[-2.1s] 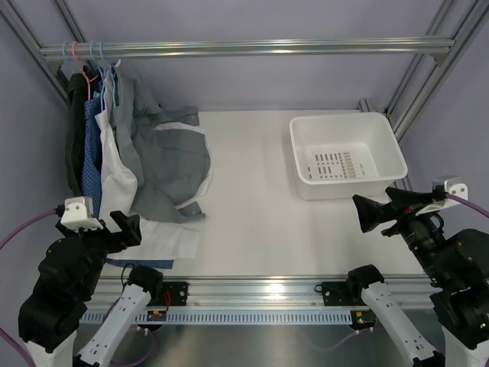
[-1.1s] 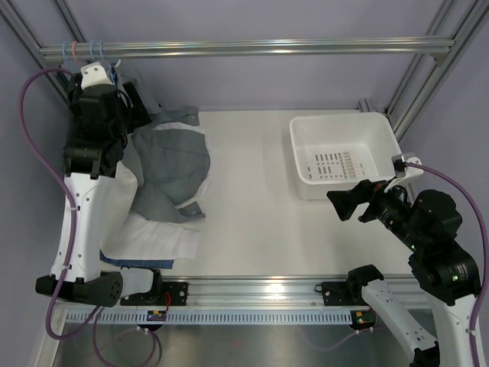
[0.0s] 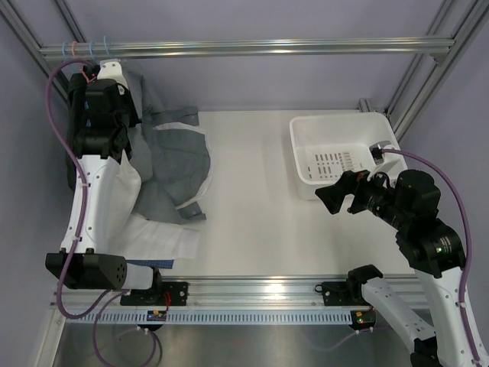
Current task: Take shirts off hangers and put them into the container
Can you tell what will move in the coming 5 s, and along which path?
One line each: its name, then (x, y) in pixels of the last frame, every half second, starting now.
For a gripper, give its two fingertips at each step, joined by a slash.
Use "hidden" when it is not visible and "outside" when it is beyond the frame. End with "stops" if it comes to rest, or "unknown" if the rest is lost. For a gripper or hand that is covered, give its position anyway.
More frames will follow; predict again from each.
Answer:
grey shirt: (162, 159) (174, 162) (187, 165) (211, 184) (238, 209) (242, 205) (243, 204) (244, 203) (244, 210) stops
light blue wire hanger: (123, 92) (152, 113) (181, 135) (207, 157) (233, 179) (251, 174) (256, 176) (256, 176) (257, 181) stops
robot's left gripper: (128, 109)/(129, 109) (132, 116)/(133, 116) (172, 160)/(173, 160) (179, 176)/(180, 177) (207, 203)/(208, 203) (238, 199)/(239, 199) (241, 199)/(242, 199) (239, 197)/(242, 200) (230, 177)/(246, 196) (247, 192)/(253, 204) (245, 205)/(245, 205)
robot's right gripper: (317, 190)/(341, 183) (317, 190)/(341, 182) (313, 184)/(336, 174) (310, 176)/(332, 164) (304, 176)/(325, 162) (257, 174)/(274, 160) (247, 162)/(261, 153) (257, 155)/(257, 155) (257, 160)/(257, 160) stops

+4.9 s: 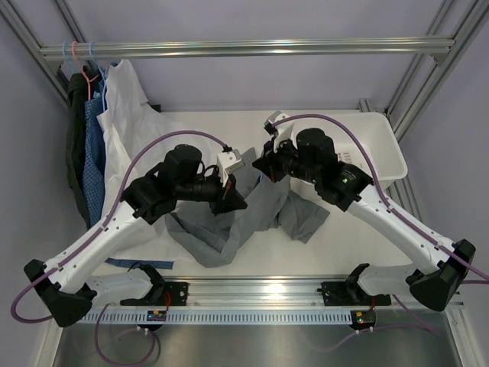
light blue wire hanger: (258, 182) (253, 177) (249, 173) (247, 172) (248, 171) (260, 178) (260, 182) (260, 186) (256, 181) (257, 177) (255, 173)
robot's left gripper: (247, 205)/(247, 205) (221, 210)/(221, 210) (209, 220)/(209, 220) (208, 210)/(208, 210) (209, 207)/(210, 208) (208, 216)/(217, 229) (232, 207)/(237, 223) (246, 222)/(244, 239) (251, 227)/(249, 233) (242, 222)/(242, 222) (239, 217)/(239, 217)
robot's right gripper: (256, 162)/(256, 162) (255, 160)/(255, 160) (253, 149)/(253, 149) (250, 148)/(250, 148) (251, 143)/(251, 143) (270, 143)/(270, 143) (255, 162)/(255, 162) (253, 158)/(253, 158) (248, 152)/(248, 152) (257, 145)/(257, 145) (256, 140)/(256, 140)

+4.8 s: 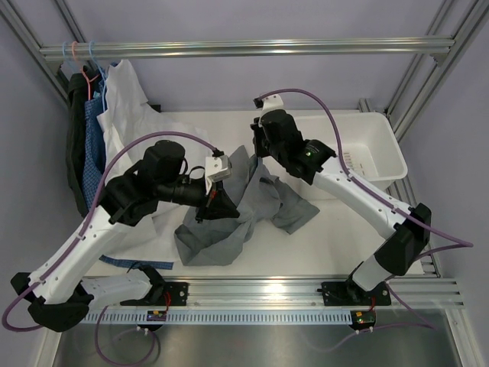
light blue wire hanger: (255, 174) (254, 172) (252, 176) (254, 177) (264, 183) (265, 183) (265, 183) (264, 182) (251, 176) (247, 173) (246, 172)
robot's left gripper: (240, 215)/(240, 215) (230, 221)/(230, 221) (237, 202)/(237, 202) (232, 228)/(233, 228) (227, 203)/(238, 225) (251, 184)/(260, 188) (262, 185)/(269, 185) (267, 185)/(268, 185) (251, 182)/(252, 182) (248, 176)/(249, 176) (247, 174)/(247, 174)
robot's right gripper: (257, 140)/(257, 140) (260, 138)/(260, 138) (259, 145)/(259, 145) (260, 144)/(260, 144) (259, 149)/(259, 149) (258, 149)/(258, 149) (257, 147)/(257, 147) (258, 145)/(258, 145) (253, 153)/(274, 148) (257, 176)/(277, 176) (248, 192)/(259, 192)

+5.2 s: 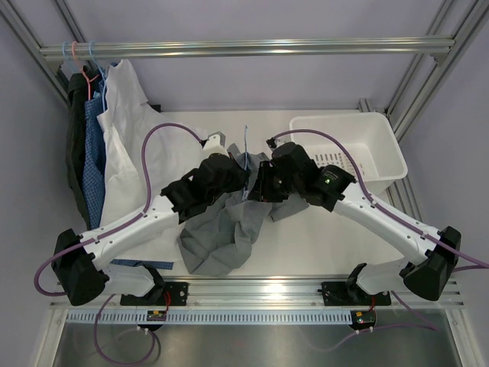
light blue wire hanger: (246, 171) (248, 168) (250, 165) (251, 165) (253, 166) (257, 169) (262, 171) (265, 173) stops
robot's left gripper: (246, 173)/(247, 173) (243, 168)/(243, 168) (246, 162)/(247, 161) (247, 162)/(248, 162) (245, 167)/(245, 167) (246, 169)/(247, 169) (233, 172)/(246, 181) (249, 185)/(262, 207) (267, 192)/(275, 213) (268, 206)/(273, 221) (272, 212)/(276, 225)
robot's right gripper: (250, 197)/(254, 197) (260, 201)/(260, 201) (262, 207)/(262, 207) (264, 188)/(275, 181) (247, 158)/(259, 153) (247, 148)/(250, 146) (251, 149)/(252, 148) (253, 151)/(253, 150) (252, 152)/(252, 152) (251, 154)/(252, 153) (249, 155)/(250, 154)

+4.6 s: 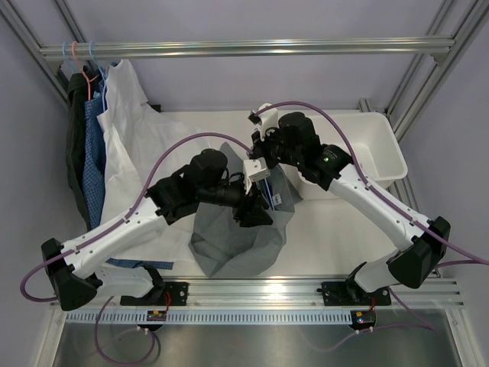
light blue wire hanger: (264, 175) (264, 176) (263, 175) (262, 174) (262, 171) (262, 168) (261, 168) (258, 173) (257, 174) (254, 172) (250, 168)
robot's left gripper: (269, 208)/(273, 222) (274, 215)/(277, 223) (274, 220)/(274, 220) (287, 229)/(287, 230) (274, 234)/(275, 236) (259, 220)/(262, 223) (270, 206)/(280, 215) (241, 182)/(254, 192) (251, 180)/(263, 188) (255, 175)/(268, 178) (261, 172)/(264, 172)
robot's right gripper: (251, 154)/(252, 153) (249, 155)/(250, 154) (254, 145)/(254, 144) (256, 144)/(257, 144) (257, 144)/(258, 144) (261, 144)/(262, 144) (260, 145)/(260, 145) (247, 153)/(248, 153) (242, 156)/(242, 156) (239, 152)/(239, 152) (240, 149)/(240, 149)

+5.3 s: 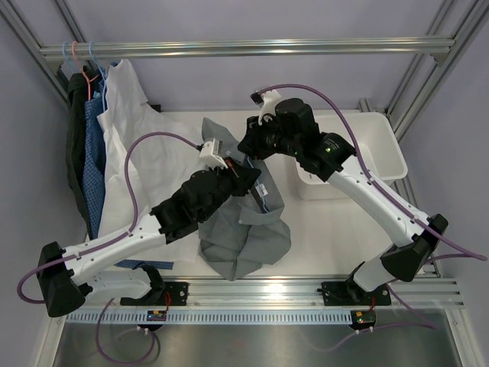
grey shirt: (243, 208) (240, 200) (239, 197) (239, 197) (239, 197) (239, 196) (240, 199) stops
light blue wire hanger: (245, 165) (242, 163) (241, 160) (240, 159) (239, 158) (240, 158) (244, 159) (248, 162) (253, 164) (240, 171) (228, 177)
robot's left gripper: (258, 170)/(259, 170) (252, 169)/(252, 169) (251, 163)/(251, 163) (250, 161)/(250, 161) (245, 159)/(245, 159) (242, 154)/(242, 154) (246, 147)/(246, 147) (248, 147)/(249, 147) (252, 144)/(252, 144) (230, 147)/(230, 147) (224, 163)/(225, 163)
robot's right gripper: (239, 146)/(243, 144) (256, 154)/(282, 148) (267, 200)/(284, 199) (265, 200)/(266, 200) (270, 205)/(270, 205) (262, 209)/(262, 209) (264, 207)/(272, 206) (260, 209)/(263, 209) (266, 219)/(270, 219) (269, 215)/(283, 213) (256, 180)/(276, 171)

